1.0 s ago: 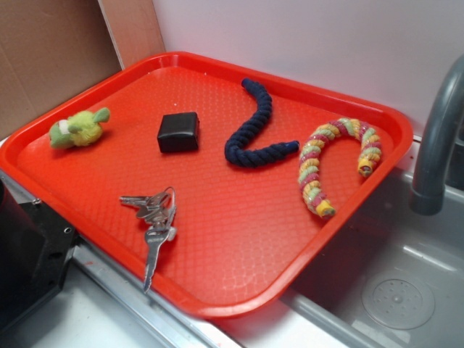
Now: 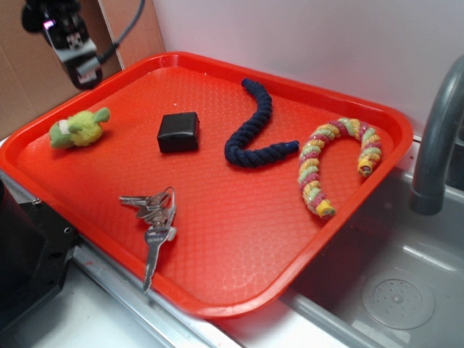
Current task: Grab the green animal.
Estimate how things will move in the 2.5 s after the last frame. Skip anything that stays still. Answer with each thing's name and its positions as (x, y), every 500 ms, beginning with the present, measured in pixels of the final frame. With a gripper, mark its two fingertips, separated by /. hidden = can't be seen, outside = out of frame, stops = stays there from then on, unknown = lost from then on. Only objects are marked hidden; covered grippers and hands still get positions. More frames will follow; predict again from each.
green plush animal: (79, 129) (79, 130) (81, 132) (83, 125) (91, 85) (109, 20)
robot's right gripper: (64, 44)/(89, 73) (71, 96)/(86, 126) (95, 126)/(105, 154) (98, 131)/(104, 151) (111, 88)/(119, 106) (135, 14)/(150, 30)

